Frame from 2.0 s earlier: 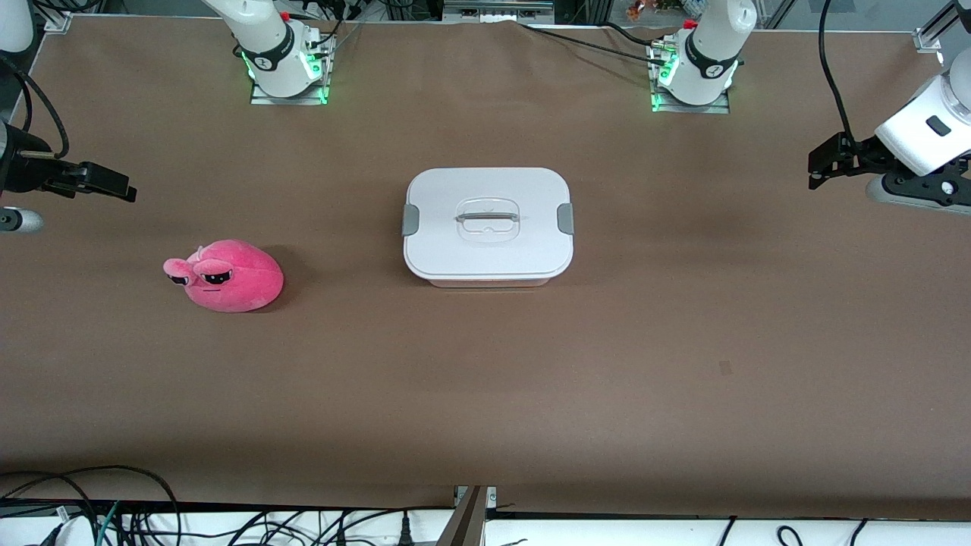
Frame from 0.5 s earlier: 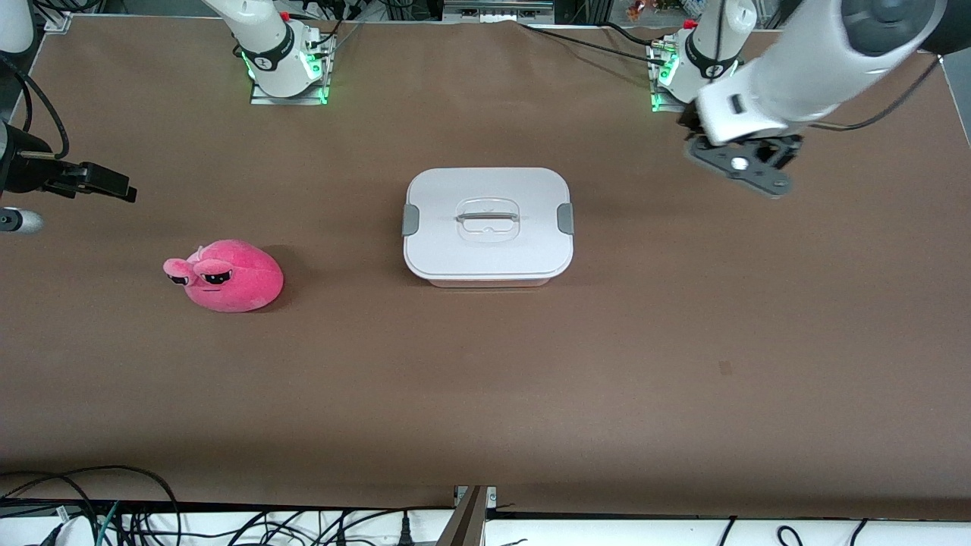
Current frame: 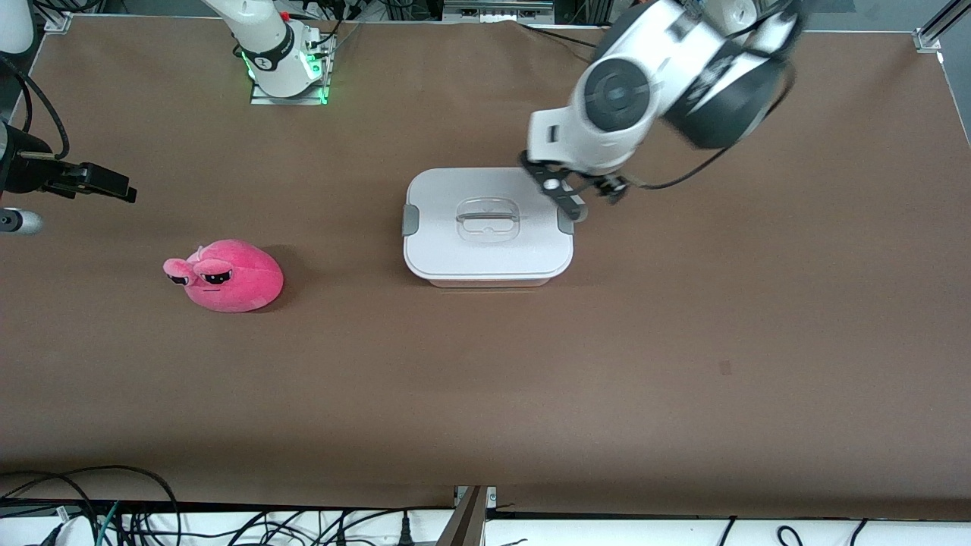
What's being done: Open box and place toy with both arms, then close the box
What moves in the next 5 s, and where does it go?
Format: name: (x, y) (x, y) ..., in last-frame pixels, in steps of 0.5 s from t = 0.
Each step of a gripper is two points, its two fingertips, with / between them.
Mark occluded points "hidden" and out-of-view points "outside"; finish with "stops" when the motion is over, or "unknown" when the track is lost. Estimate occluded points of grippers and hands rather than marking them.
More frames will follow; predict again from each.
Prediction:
white box lid with handle: (489, 223) (489, 223) (489, 223) (489, 223) (487, 218) (569, 232) (667, 251) (762, 268) (755, 263) (749, 258) (743, 253)
pink plush toy: (228, 276) (228, 276) (228, 276) (228, 276) (228, 276) (228, 276) (228, 276) (228, 276) (232, 271) (237, 266) (243, 261)
robot's left gripper: (567, 152)/(601, 190) (505, 185)/(526, 224) (479, 184)/(490, 225) (484, 209)/(488, 226) (485, 211)/(485, 214) (533, 185)/(534, 188) (674, 241)/(675, 245) (766, 263)/(765, 267) (773, 258)/(772, 262) (753, 252)/(752, 256) (753, 251)/(752, 255)
robot's right gripper: (77, 192)/(132, 197) (76, 193)/(131, 197) (79, 195)/(134, 200) (99, 211)/(151, 216) (133, 239)/(181, 243) (160, 242)/(205, 245) (174, 251)/(218, 254) (192, 258)/(218, 259) (205, 261)/(206, 261) (203, 260)/(205, 260) (222, 244)/(224, 244)

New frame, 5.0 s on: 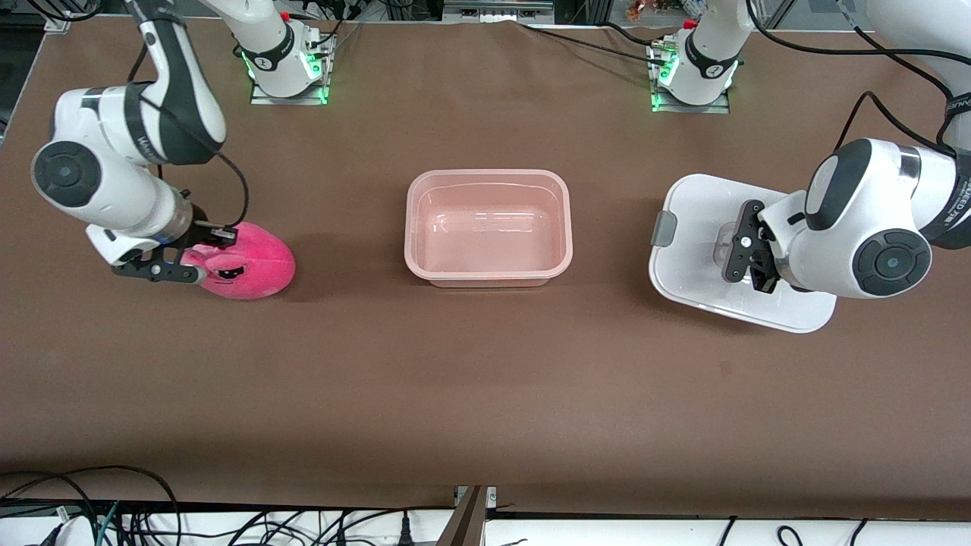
pink plush toy: (241, 261) (281, 255) (320, 247) (353, 234) (381, 236) (384, 231) (375, 222) (387, 226) (399, 220) (420, 217) (485, 233)
robot's right gripper: (219, 244)/(221, 244) (279, 226)/(280, 226) (303, 212)/(305, 213) (345, 196)/(346, 197) (383, 200)/(384, 201) (387, 204)/(388, 205) (376, 189)/(377, 191) (396, 191)/(397, 193) (428, 196)/(429, 198) (460, 204)/(474, 222) (493, 170)/(525, 201)

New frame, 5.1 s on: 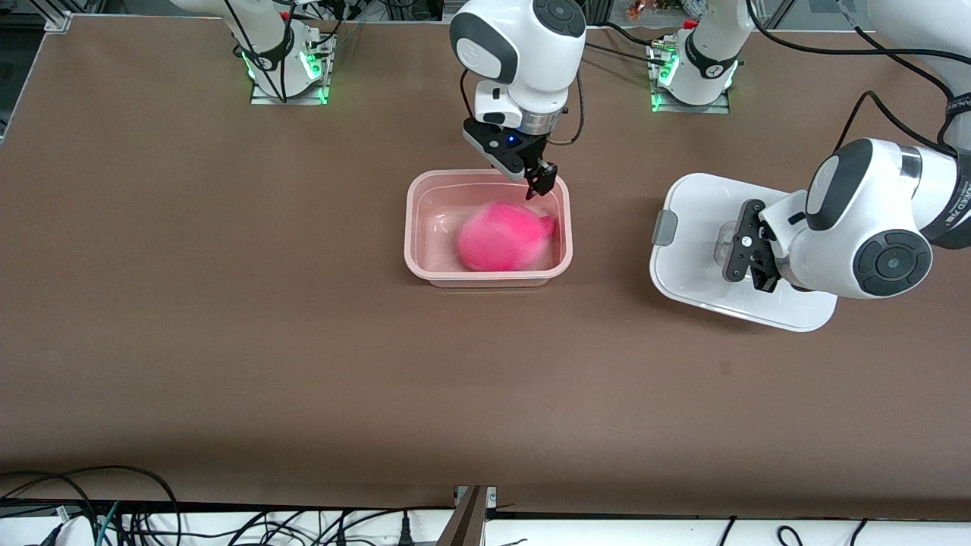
white box lid with handle: (743, 253) (713, 248) (683, 242) (623, 232) (546, 219) (499, 212) (494, 213) (490, 219) stops
robot's left gripper: (754, 250)/(753, 253) (754, 250)/(753, 253) (711, 242)/(709, 245) (632, 224)/(631, 227) (545, 203)/(545, 206) (494, 199)/(494, 203) (494, 204)/(494, 207) (489, 210)/(489, 213) (486, 213)/(486, 216) stops
robot's right gripper: (497, 167)/(529, 197) (485, 156)/(522, 184) (417, 169)/(465, 191) (287, 222)/(344, 234) (166, 254)/(225, 262) (104, 252)/(164, 258) (78, 242)/(137, 251) (53, 212)/(114, 222) (46, 194)/(106, 205) (47, 182)/(106, 193) (57, 185)/(114, 195)

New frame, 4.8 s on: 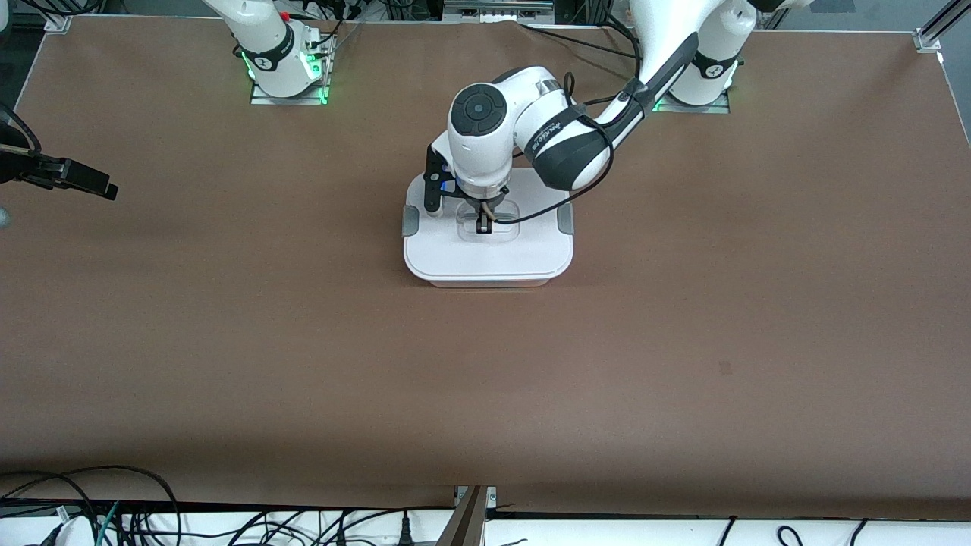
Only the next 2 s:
robot's left gripper: (486, 216)/(486, 219) (484, 204)/(485, 232) (537, 189)/(555, 234) (638, 219)/(679, 258) (760, 200)/(825, 227)

